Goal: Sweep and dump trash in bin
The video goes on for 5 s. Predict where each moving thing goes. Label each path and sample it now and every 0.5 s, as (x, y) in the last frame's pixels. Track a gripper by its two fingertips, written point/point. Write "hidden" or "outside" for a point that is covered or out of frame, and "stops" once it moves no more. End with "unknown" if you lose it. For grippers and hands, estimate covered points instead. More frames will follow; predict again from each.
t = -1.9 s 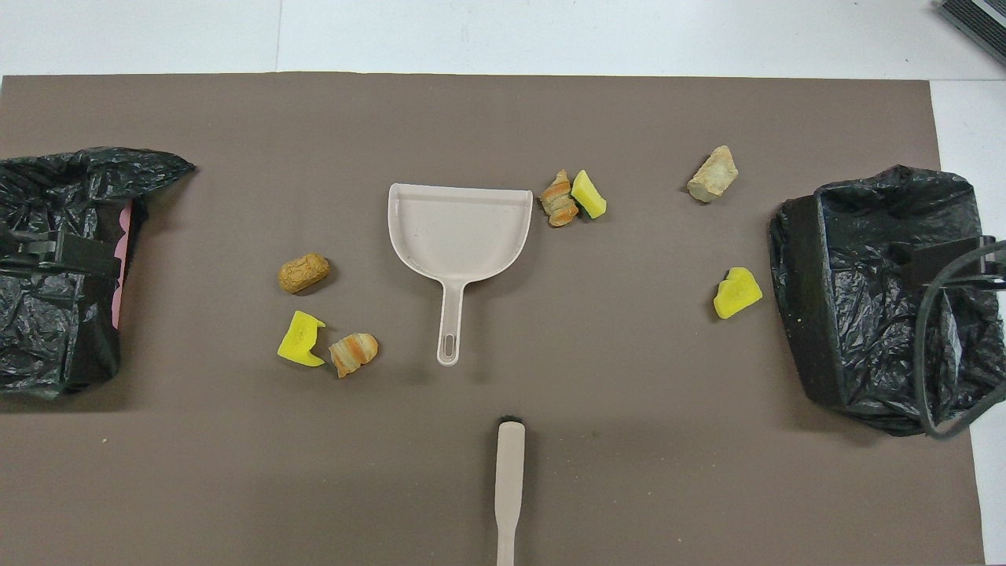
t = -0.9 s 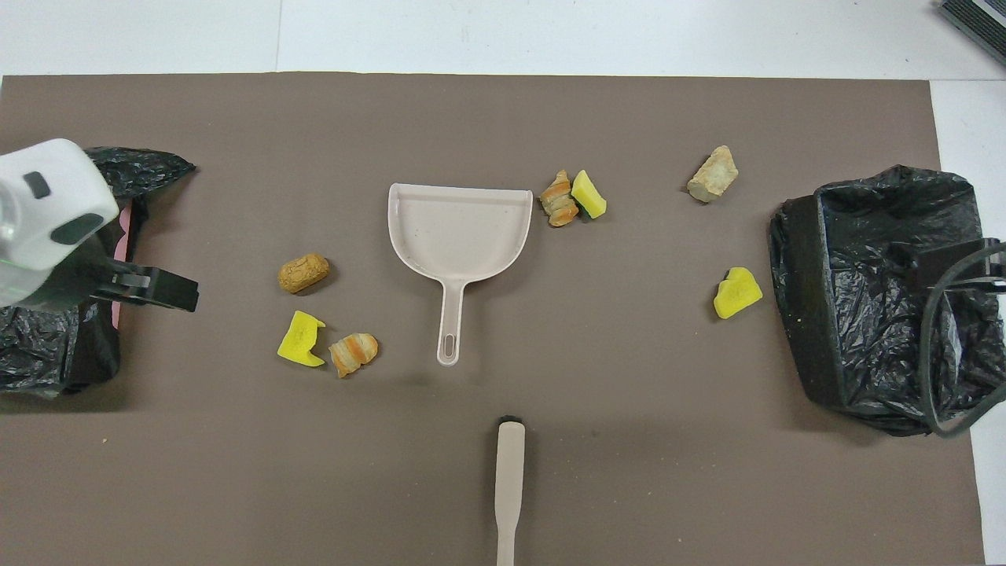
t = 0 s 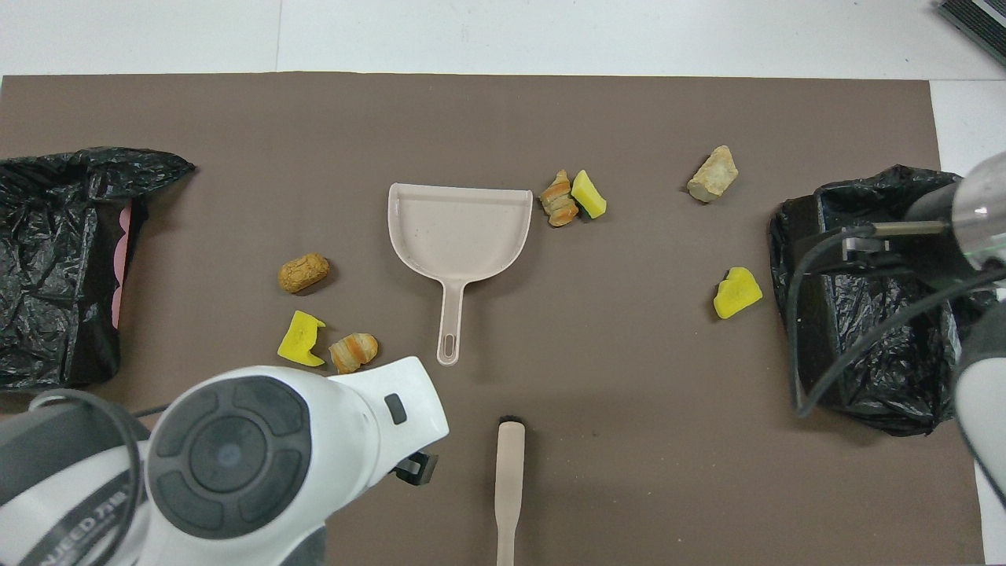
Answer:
beige dustpan: (457, 252) (457, 252) (457, 252) (457, 252) (457, 252) (457, 252) (457, 253) (455, 245) (491, 205) (494, 217) (498, 255)
beige hand brush: (508, 511) (508, 511) (508, 511) (508, 511) (508, 514) (502, 515) (466, 493) (432, 481) (394, 449) (372, 424) (312, 370)
robot's left gripper: (434, 473)/(361, 445) (497, 511)/(435, 484) (524, 560)/(465, 535) (521, 561)/(466, 536) (515, 552)/(475, 535) (498, 537)/(482, 531) (466, 517)/(450, 513) (434, 504)/(418, 502) (401, 469)/(384, 468) (362, 428)/(344, 427) (288, 376)/(271, 376)
robot's right gripper: (830, 260)/(741, 259) (657, 264)/(578, 262) (512, 293)/(444, 289) (474, 316)/(410, 314) (482, 318)/(427, 317) (476, 325)/(438, 325) (470, 330)/(444, 330) (468, 332)/(447, 333) (551, 290)/(530, 299) (593, 280)/(580, 297) (593, 278)/(587, 299)

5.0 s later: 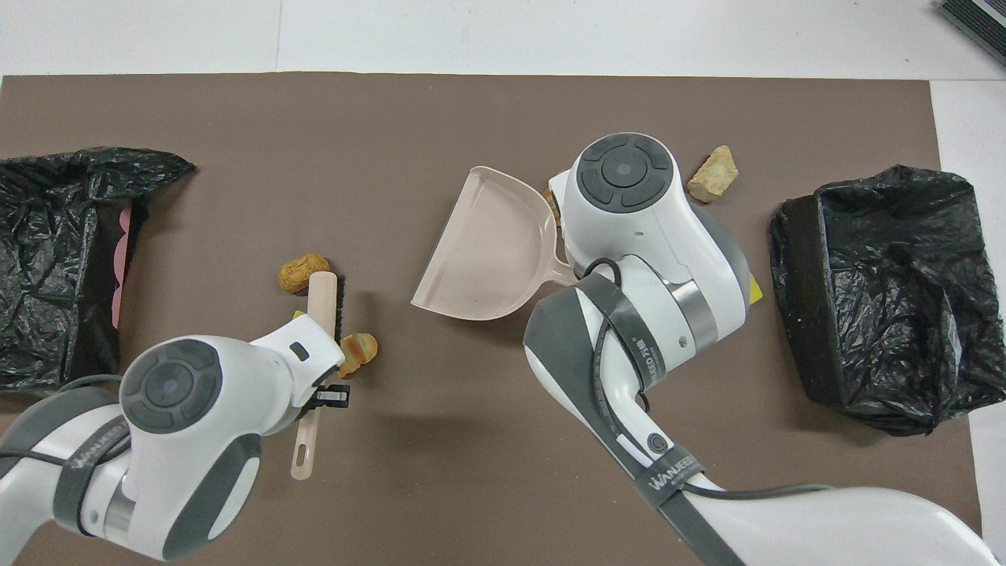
beige dustpan: (500, 253) (468, 294) (476, 310) (476, 311) (476, 311) (476, 311) (476, 311) (476, 308) (476, 307) (476, 307) (505, 273)
beige hand brush: (316, 371) (237, 349) (280, 359) (339, 366) (412, 372) (446, 378) (391, 361) (367, 311) (425, 335) (411, 323) (377, 330)
brown oval bread nugget: (303, 272) (304, 272) (326, 272) (381, 273) (407, 261) (410, 259) (410, 259) (410, 255) (469, 288) (478, 291) (511, 260)
L-shaped yellow sponge scrap: (300, 338) (300, 338) (319, 343) (369, 350) (456, 316) (481, 310) (480, 310) (479, 307) (484, 321) (484, 321) (515, 289)
orange-striped bread piece: (354, 352) (354, 352) (359, 354) (392, 357) (450, 353) (475, 349) (451, 355) (444, 353) (445, 351) (445, 350) (471, 318)
robot's left gripper: (292, 377)/(274, 378) (244, 369)/(227, 370) (286, 376)/(269, 376) (348, 385)/(332, 385) (427, 390)/(412, 391) (457, 397)/(441, 399) (360, 357)/(342, 357) (371, 324)/(354, 323) (440, 359)/(424, 358) (399, 333)/(383, 334) (379, 363)/(362, 363)
robot's right gripper: (595, 278)/(588, 299) (568, 286)/(566, 307) (563, 293)/(563, 313) (562, 295)/(562, 316) (562, 295)/(562, 315) (562, 295)/(563, 315) (562, 295)/(563, 315) (564, 296)/(564, 316) (565, 296)/(564, 316) (569, 293)/(567, 313) (632, 253)/(630, 274)

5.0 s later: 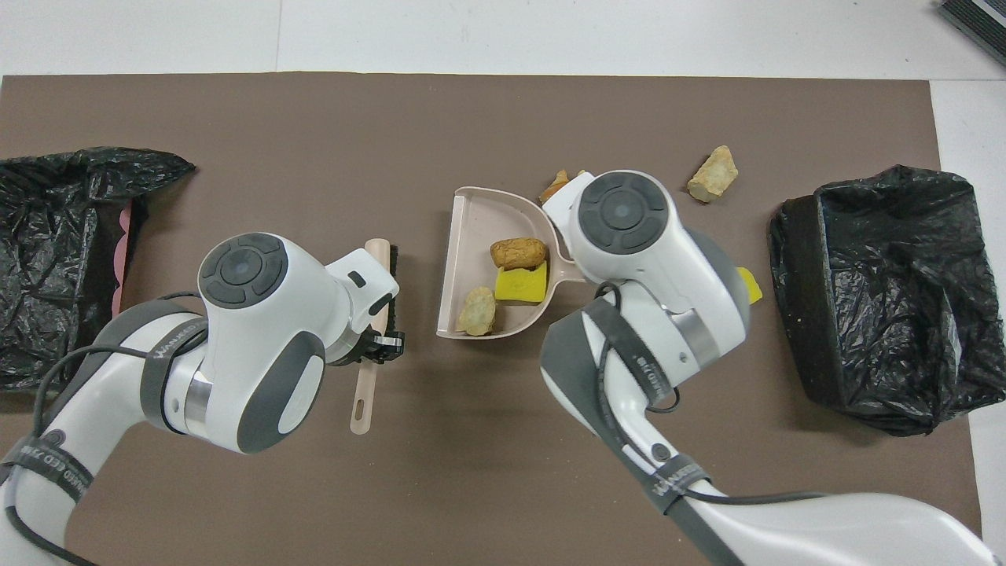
beige dustpan: (511, 266) (692, 238) (886, 270) (977, 290) (984, 294) (985, 297) (987, 285) (964, 265) (923, 248) (712, 168) (581, 142)
beige hand brush: (373, 333) (442, 414) (466, 456) stops
brown oval bread nugget: (517, 253) (696, 224) (888, 253) (978, 272) (950, 283) (867, 306) (872, 308) (872, 308) hidden hidden (872, 308)
L-shaped yellow sponge scrap: (522, 283) (702, 259) (899, 288) (992, 309) (983, 312) (936, 312) (926, 311) hidden hidden hidden (923, 307)
orange-striped bread piece: (476, 311) (656, 293) (857, 328) (944, 347) (928, 350) (867, 356) (858, 360) (858, 360) (858, 360) hidden (858, 360)
robot's left gripper: (381, 368)/(364, 368) (451, 432)/(434, 433) (479, 477)/(462, 477) (479, 471)/(445, 475) (439, 383)/(377, 394) (332, 304)/(266, 303) (212, 264)/(141, 264) (134, 266)/(53, 266) (116, 280)/(31, 280) (113, 295)/(26, 289) (115, 295)/(28, 289)
robot's right gripper: (645, 247)/(643, 269) (809, 228)/(808, 252) outside outside outside outside outside outside (992, 229)/(981, 257) (814, 234)/(794, 254) (636, 222)/(613, 230)

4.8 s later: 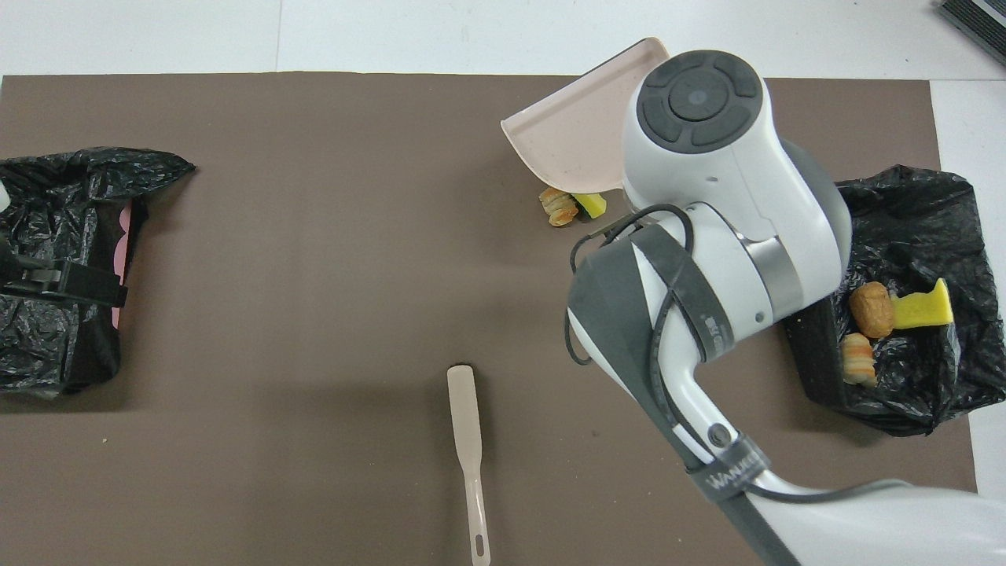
beige dustpan: (605, 132) (533, 161) (475, 193) (454, 212) stops
beige hand brush: (468, 462) (468, 462) (468, 462) (468, 462) (468, 462) (468, 462) hidden hidden (468, 462) (468, 460) (485, 444)
robot's left gripper: (114, 295)/(28, 289) (115, 296)/(29, 289) (117, 297)/(31, 290) (123, 303)/(38, 296) (146, 313)/(64, 304) (217, 310)/(143, 296) (306, 289)/(242, 273) (396, 287)/(335, 274) (461, 288)/(402, 279) (480, 294)/(427, 289) (471, 286)/(431, 283)
robot's right gripper: (678, 225)/(655, 237) (552, 241)/(530, 244) (481, 272)/(460, 272) (464, 288)/(445, 289) (479, 277)/(431, 276) (507, 326)/(439, 329) (520, 449)/(453, 457) (515, 526)/(452, 540) (508, 538)/(451, 551) (494, 543)/(462, 549) (493, 523)/(474, 524)

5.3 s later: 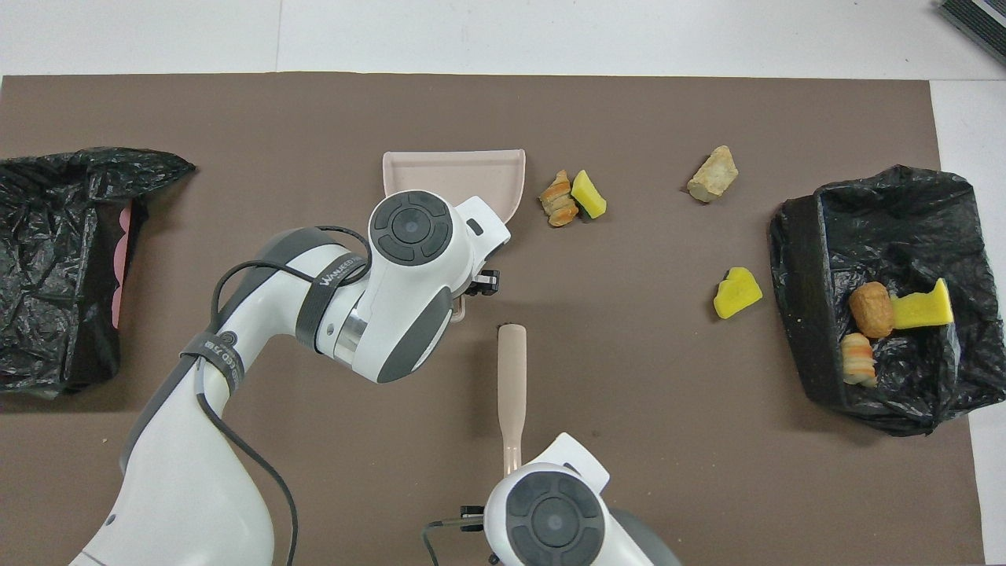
beige dustpan: (454, 215) (454, 215) (454, 215) (457, 212) (442, 187) (451, 201) (474, 241) (482, 254) stops
beige hand brush: (512, 426) (602, 397) (715, 290) (745, 204) (754, 208) (736, 221) (654, 252) (633, 256) (588, 276) (564, 305) hidden
striped croissant piece: (558, 200) (558, 200) (558, 200) (558, 200) (558, 200) (558, 200) (558, 200) (553, 199) (521, 195) stops
small yellow sponge wedge: (588, 195) (588, 195) (588, 195) (588, 195) (588, 195) (588, 195) (588, 195) (581, 197) (543, 208) (511, 224) (486, 230)
pale bread chunk: (712, 174) (712, 174) (712, 174) (712, 175) (717, 178) (701, 189) (624, 220) (603, 225) (557, 246) (528, 275) (494, 291)
robot's left gripper: (470, 286)/(432, 283) (462, 285)/(436, 283) (463, 281)/(437, 279) (458, 273)/(438, 272) (416, 264)/(397, 257) (393, 272)/(381, 256) (389, 282)/(381, 264) (399, 293)/(393, 274) stops
robot's right gripper: (527, 516)/(508, 516) (629, 463)/(610, 459) (728, 353)/(708, 351) (766, 269)/(747, 271) (777, 267)/(759, 270) (741, 290)/(724, 294) (688, 309)/(671, 314) (661, 316)/(645, 320) (606, 359)/(590, 364) (576, 392)/(560, 397) (571, 393)/(553, 397)

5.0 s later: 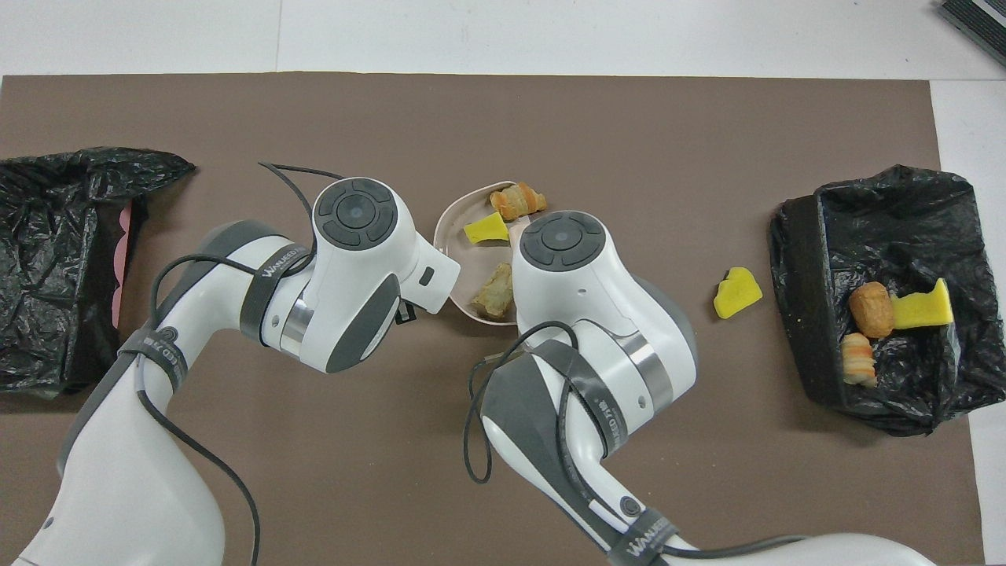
beige dustpan: (486, 258) (490, 258) (488, 258) (486, 258) (483, 255) (491, 277) (508, 294) (519, 304) stops
beige hand brush: hidden (577, 266) hidden hidden (626, 264) (710, 259) (750, 301) (751, 335) (695, 340) (614, 344) (571, 344)
striped croissant piece: (517, 201) (530, 203) hidden hidden (495, 243) (503, 265) (519, 280) (529, 289) (528, 291) (522, 286) (516, 280)
small yellow sponge wedge: (486, 230) (500, 230) (480, 245) (467, 261) (456, 257) (466, 277) (482, 290) (494, 298) stops
pale bread chunk: (494, 291) (501, 292) (497, 295) (494, 297) (495, 293) (503, 315) (520, 331) (533, 340) (534, 342) (526, 337) (519, 332)
yellow sponge chunk: (736, 292) (736, 292) (736, 292) (736, 292) hidden hidden hidden (709, 296) (653, 302) (578, 305) (541, 303)
robot's left gripper: (401, 293)/(395, 274) (405, 285)/(401, 266) (404, 283)/(401, 264) (404, 283)/(401, 264) (392, 281)/(390, 262) (410, 302)/(409, 282) (428, 317)/(426, 297) (435, 326)/(432, 306) (433, 330)/(430, 310) (433, 330)/(430, 310) (428, 322)/(425, 302)
robot's right gripper: (569, 395)/(551, 399) (616, 332)/(599, 338) (599, 329)/(583, 335) (584, 369)/(567, 376) (681, 337)/(662, 340) (742, 347)/(722, 347) (785, 397)/(765, 396) (787, 416)/(767, 416) (730, 419)/(712, 421) (633, 413)/(617, 415) (593, 414)/(575, 417)

